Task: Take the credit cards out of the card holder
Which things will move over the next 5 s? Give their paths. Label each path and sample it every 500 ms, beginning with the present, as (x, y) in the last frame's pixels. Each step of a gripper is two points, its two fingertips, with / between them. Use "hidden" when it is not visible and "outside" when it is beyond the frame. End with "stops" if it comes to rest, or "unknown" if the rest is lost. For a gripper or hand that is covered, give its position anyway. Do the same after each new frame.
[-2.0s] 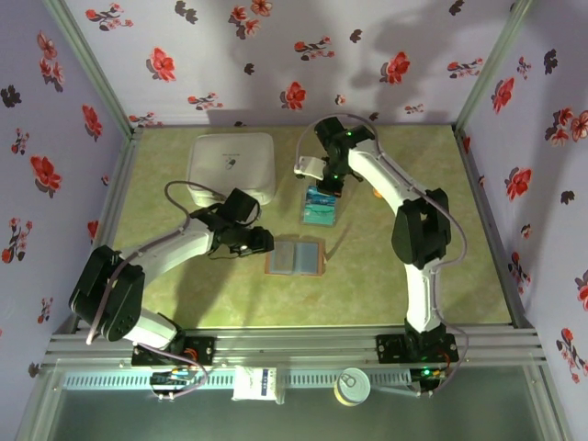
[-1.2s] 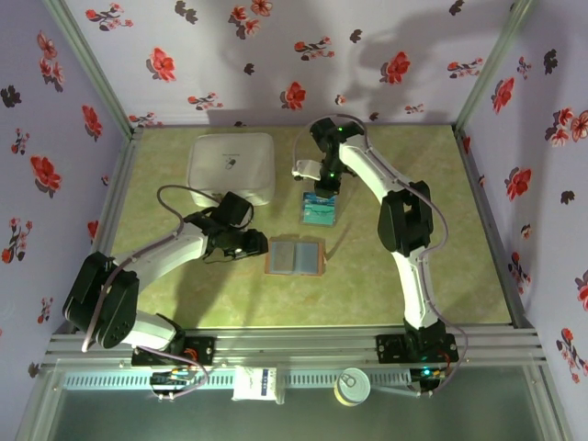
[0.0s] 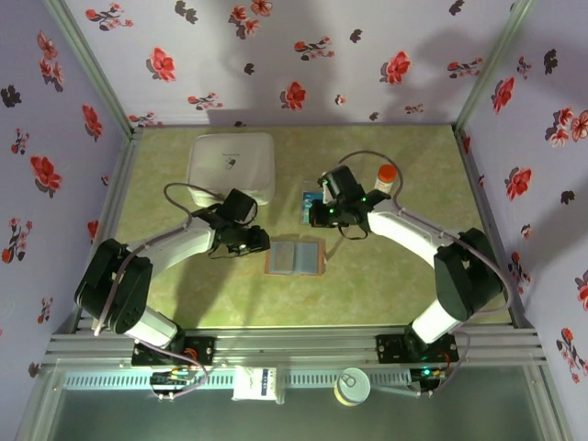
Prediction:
robot's left gripper: (258, 249)/(266, 246) (267, 251)/(267, 251) (267, 258)/(267, 258) (267, 259)/(267, 259) (266, 258)/(266, 258) (263, 259)/(263, 259) (264, 252)/(264, 252) (275, 250)/(280, 248) (279, 255)/(285, 253) (283, 252)/(287, 251) (293, 248)/(296, 247)
robot's right gripper: (312, 218)/(313, 218) (299, 241)/(304, 241) (295, 250)/(300, 251) (284, 252)/(290, 253) (286, 255)/(292, 256) (290, 256)/(296, 257) (294, 254)/(299, 255) (295, 252)/(299, 254) (294, 251)/(297, 253) (294, 249)/(298, 251) (314, 239)/(321, 241)

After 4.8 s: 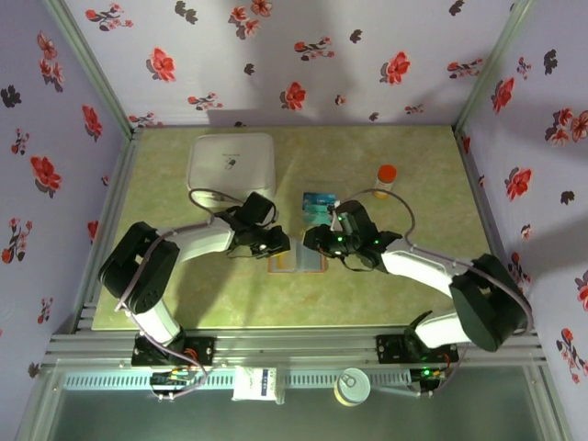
robot's left gripper: (286, 250)/(289, 249) (302, 247)/(307, 246) (313, 247)/(321, 244) (304, 248)/(312, 246) (280, 248)/(287, 246) (274, 250)/(276, 249) (277, 254)/(277, 254) (275, 254)/(275, 254) (273, 254)/(273, 254) (276, 250)/(276, 250) (279, 254)/(279, 254)
robot's right gripper: (304, 240)/(310, 243) (324, 239)/(331, 242) (331, 244)/(339, 247) (326, 248)/(334, 251) (300, 243)/(307, 245) (291, 249)/(297, 250) (289, 250)/(295, 252) (290, 251)/(294, 252) (294, 251)/(299, 252) stops

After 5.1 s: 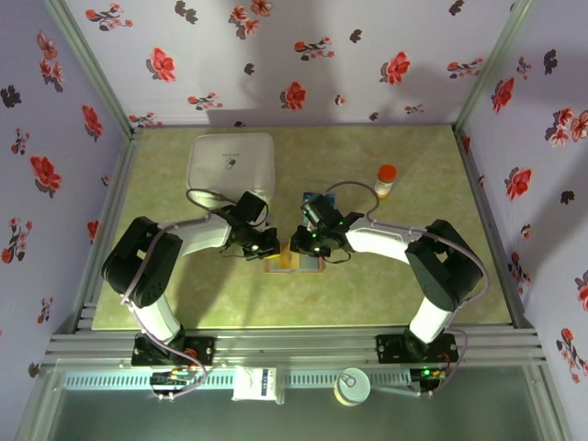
gold credit card: (288, 255) (288, 255) (288, 255) (288, 255) (290, 255) (294, 255) (299, 255) (306, 243) (313, 228) (321, 213) (324, 189)
robot's left gripper: (279, 254)/(279, 254) (281, 255)/(281, 255) (279, 256)/(279, 256) (280, 256)/(280, 256) (280, 256)/(280, 256) (280, 256)/(280, 256) (280, 256)/(280, 256) (278, 250)/(278, 250) (273, 244)/(273, 244) (267, 243)/(267, 243) (262, 236)/(262, 236)
robot's right gripper: (294, 248)/(299, 250) (294, 249)/(301, 251) (295, 252)/(301, 254) (293, 254)/(298, 256) (293, 252)/(295, 253) (297, 252)/(298, 252) (302, 252)/(304, 253) (306, 239)/(307, 239) (309, 237)/(310, 236) (321, 212)/(321, 212) (327, 186)/(327, 185)

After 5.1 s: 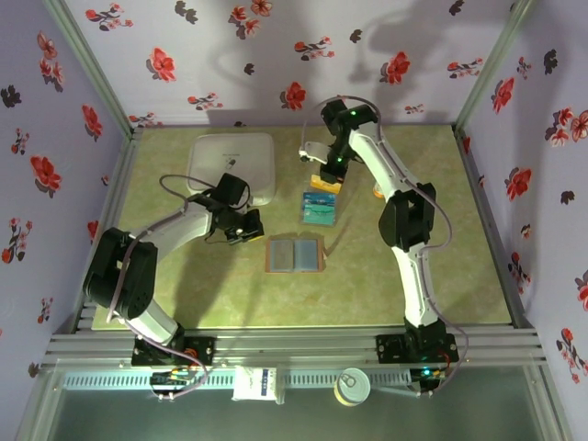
robot's left gripper: (261, 235)/(261, 235) (259, 235)/(259, 235) (259, 235)/(259, 235) (260, 235)/(260, 235) (260, 235)/(260, 235) (260, 235)/(260, 235) (261, 239)/(261, 239) (262, 245)/(262, 245) (265, 248)/(265, 248) (269, 253)/(269, 253) (268, 255)/(268, 255)
robot's right gripper: (325, 182)/(325, 182) (322, 181)/(322, 181) (321, 182)/(322, 178) (319, 170)/(320, 166) (319, 176)/(320, 172) (320, 167)/(325, 162) (304, 202)/(310, 200) (287, 246)/(294, 246) (277, 252)/(285, 253) (278, 256)/(286, 257) (281, 257)/(289, 258)

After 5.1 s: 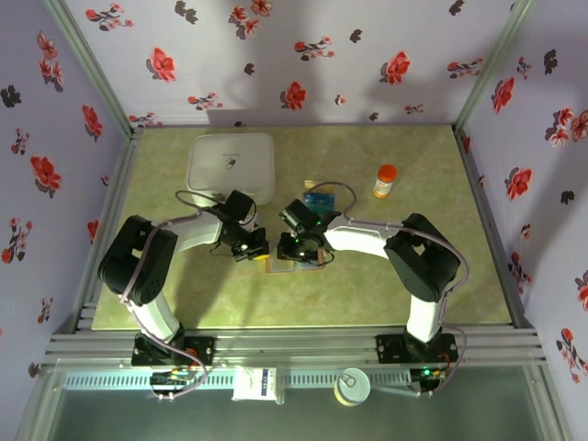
robot's left gripper: (268, 255)/(268, 255) (267, 255)/(267, 255) (265, 248)/(265, 248) (270, 245)/(272, 244) (273, 249)/(279, 246) (275, 252)/(281, 250) (279, 249)/(283, 247) (291, 242)/(297, 240) (300, 247)/(312, 243) (302, 248)/(314, 244) (287, 243)/(298, 239)
robot's right gripper: (282, 256)/(290, 257) (290, 255)/(298, 257) (289, 255)/(296, 257) (289, 255)/(295, 257) (288, 254)/(294, 257) (287, 254)/(293, 257) (287, 248)/(294, 251) (303, 238)/(310, 241) (315, 236)/(323, 240) (318, 239)/(327, 243) (307, 244)/(316, 248)

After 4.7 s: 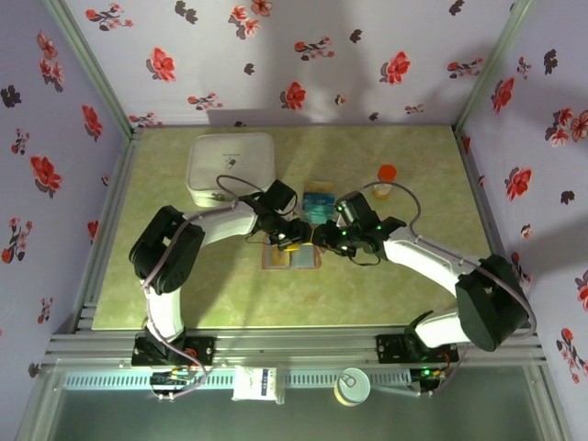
robot's left gripper: (300, 247)/(312, 243) (278, 243)/(288, 239) (283, 239)/(291, 235) (304, 242)/(314, 238) (307, 243)/(318, 239) (308, 236)/(319, 232) (289, 226)/(299, 221) (266, 243)/(273, 239) (267, 249)/(267, 249) stops
robot's right gripper: (315, 240)/(324, 244) (296, 242)/(305, 246) (299, 239)/(309, 242) (317, 236)/(328, 239) (320, 240)/(330, 244) (320, 244)/(331, 248) (301, 242)/(310, 244) (280, 242)/(288, 244) (279, 245)/(287, 247) (278, 246)/(285, 248) (283, 249)/(291, 250)

